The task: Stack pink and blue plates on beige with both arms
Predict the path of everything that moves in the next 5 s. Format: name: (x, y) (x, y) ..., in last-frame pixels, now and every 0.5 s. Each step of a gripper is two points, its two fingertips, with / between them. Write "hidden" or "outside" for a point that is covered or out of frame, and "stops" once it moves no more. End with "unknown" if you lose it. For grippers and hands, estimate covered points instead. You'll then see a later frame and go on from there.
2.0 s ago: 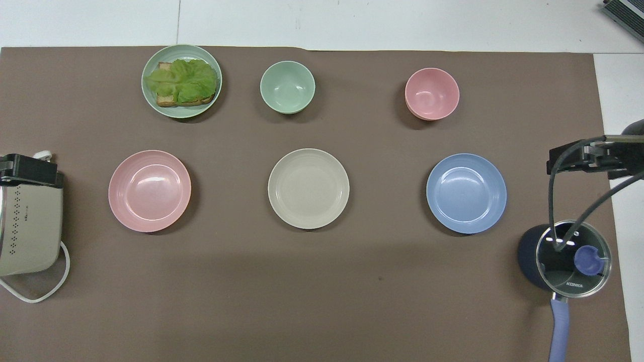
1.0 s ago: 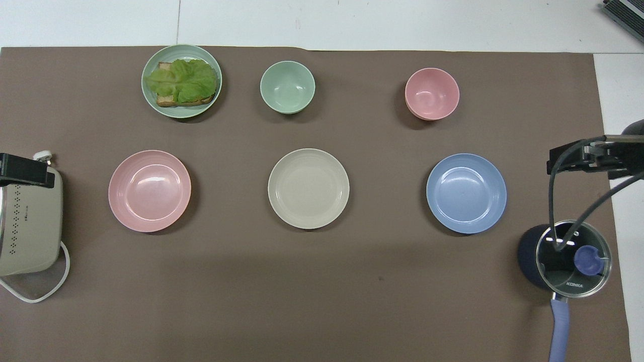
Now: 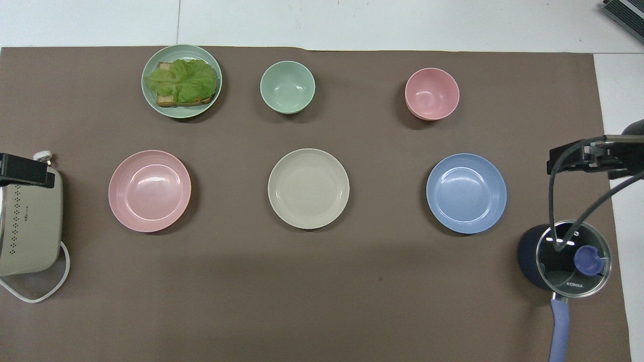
robot's left gripper: (47, 180)/outside (47, 180)/outside (47, 180)/outside (47, 180)/outside (48, 180)/outside (47, 180)/outside (59, 164)/(2, 169) (93, 157)/(49, 163) (121, 174)/(83, 180) (128, 184)/(94, 191) (116, 187)/(110, 188)

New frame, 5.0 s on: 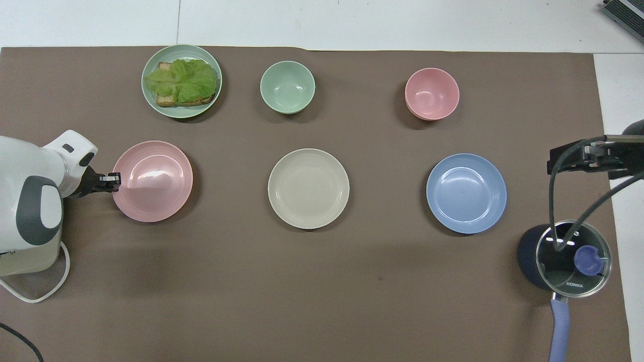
pink plate: (152, 181) (148, 165) (152, 162) (236, 171) (278, 170) (294, 172) (296, 176) (300, 180) (303, 185) stops
robot's left gripper: (114, 186)/(111, 187) (103, 167)/(102, 167) (98, 162)/(96, 162) (193, 176)/(191, 176) (239, 176)/(238, 177) (257, 179)/(255, 179) (256, 181)/(255, 182) (260, 187)/(259, 187) (264, 190)/(261, 191) (251, 171)/(220, 183) (165, 158)/(123, 173)
robot's right gripper: (611, 172)/(552, 168) (611, 172)/(552, 168) (611, 172)/(552, 167) (621, 170)/(562, 163) (627, 168)/(569, 162) (598, 172)/(545, 167) (570, 176)/(523, 171) (550, 175)/(507, 171) (537, 176)/(497, 173) (527, 181)/(489, 180) (528, 191)/(497, 191)

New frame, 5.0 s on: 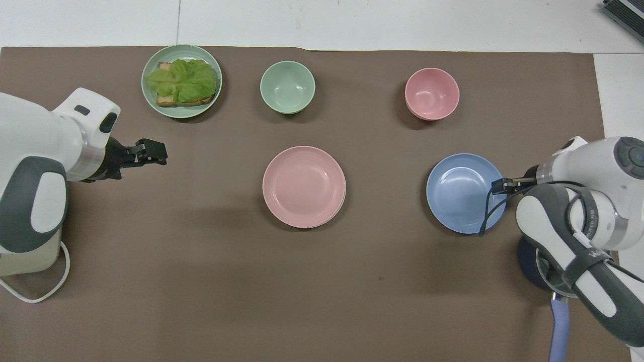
blue plate: (466, 193) (463, 193) (457, 191) (431, 192) (375, 179) (338, 184) (311, 186) (307, 191) stops
robot's left gripper: (161, 159)/(120, 173) (114, 160)/(65, 164) (79, 162)/(24, 166) (77, 169)/(20, 173) (59, 171)/outside stops
robot's right gripper: (527, 192)/(497, 192) (507, 195)/(500, 195) (501, 192)/(499, 192) (479, 193)/(478, 193) (424, 185)/(422, 185) (385, 189)/(384, 188) (356, 190)/(355, 190) (350, 195)/(349, 195) (355, 195)/(339, 193) (383, 176)/(347, 170) (492, 175)/(449, 166)

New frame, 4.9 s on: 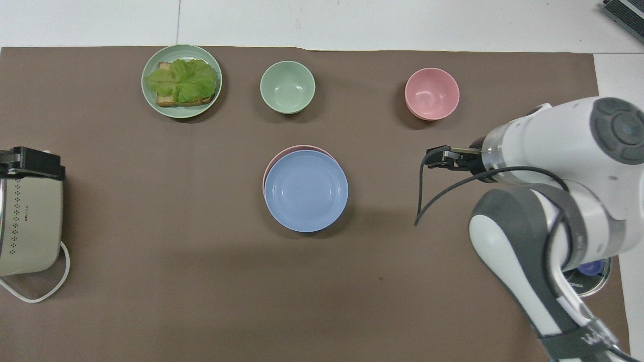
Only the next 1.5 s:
robot's right gripper: (470, 171)/(429, 164) (565, 171)/(514, 161) (611, 179)/(550, 169) (616, 179)/(554, 170)

